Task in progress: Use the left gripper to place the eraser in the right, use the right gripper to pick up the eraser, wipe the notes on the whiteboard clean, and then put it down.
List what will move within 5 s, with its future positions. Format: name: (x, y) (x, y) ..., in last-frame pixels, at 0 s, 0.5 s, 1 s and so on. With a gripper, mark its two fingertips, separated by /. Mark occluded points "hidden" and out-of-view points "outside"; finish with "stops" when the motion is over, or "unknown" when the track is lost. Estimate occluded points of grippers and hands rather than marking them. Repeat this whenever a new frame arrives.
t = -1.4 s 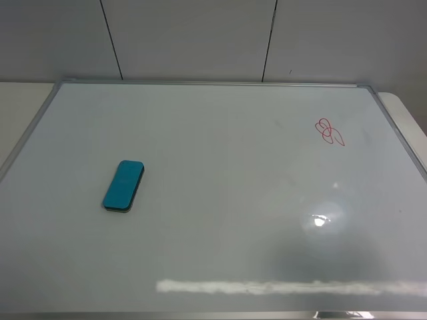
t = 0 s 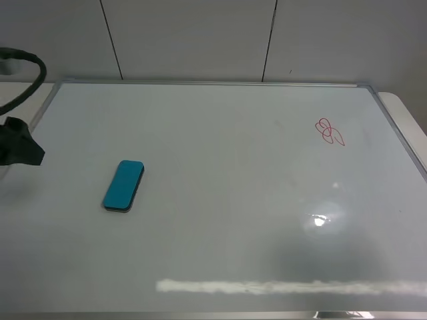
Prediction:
teal whiteboard eraser: (123, 186) (123, 186) (123, 186) (123, 186) (128, 185) (165, 183) (241, 187) (301, 186) (321, 182) stops
left gripper: (43, 157)/(41, 164) (73, 163)/(70, 169) (103, 169)/(100, 175) (126, 172)/(124, 177) (132, 180)/(130, 186) (169, 179)/(167, 184) (245, 182)/(242, 186) (312, 182)/(305, 185) (346, 171)/(335, 173) (309, 149)/(296, 149) (211, 120)/(197, 119)

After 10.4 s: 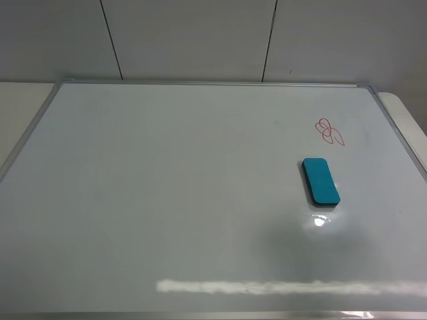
teal whiteboard eraser: (321, 182) (321, 182) (321, 182) (321, 182) (321, 182) (321, 182) (321, 182) (324, 179) (321, 154) (311, 137) (332, 135)
right gripper: outside outside (340, 156)/(405, 168) (315, 175)/(373, 180) (302, 182)/(357, 184) (299, 191)/(352, 191) (300, 190)/(350, 190) (311, 186)/(343, 187) (310, 159)/(336, 161) (300, 141)/(324, 143) (322, 140)/(345, 142)

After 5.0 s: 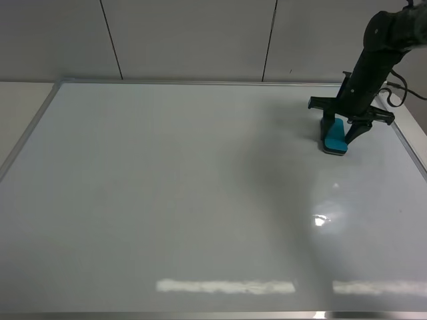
teal whiteboard eraser: (334, 136) (317, 130) (310, 124) (332, 122) (325, 122) (296, 106) (294, 73) (323, 42) (312, 102) (300, 165) (292, 203)
right gripper: (323, 140)/(346, 143) (307, 134)/(330, 136) (300, 128)/(322, 130) (322, 126)/(345, 128) (316, 127)/(338, 127) (287, 112)/(310, 112) (284, 80)/(309, 80) (308, 53)/(340, 56) (298, 113)/(329, 115) (287, 175)/(316, 177) (278, 212)/(309, 215)

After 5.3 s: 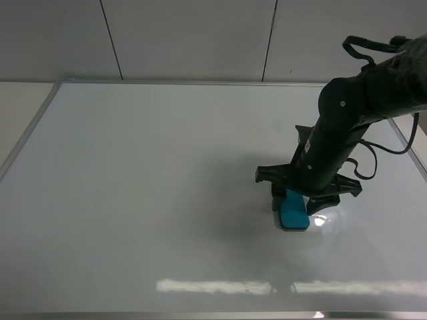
right gripper: (275, 210)/(308, 215) (260, 186)/(316, 195) (340, 118)/(377, 134) (418, 85)/(426, 103) outside outside outside outside outside outside outside

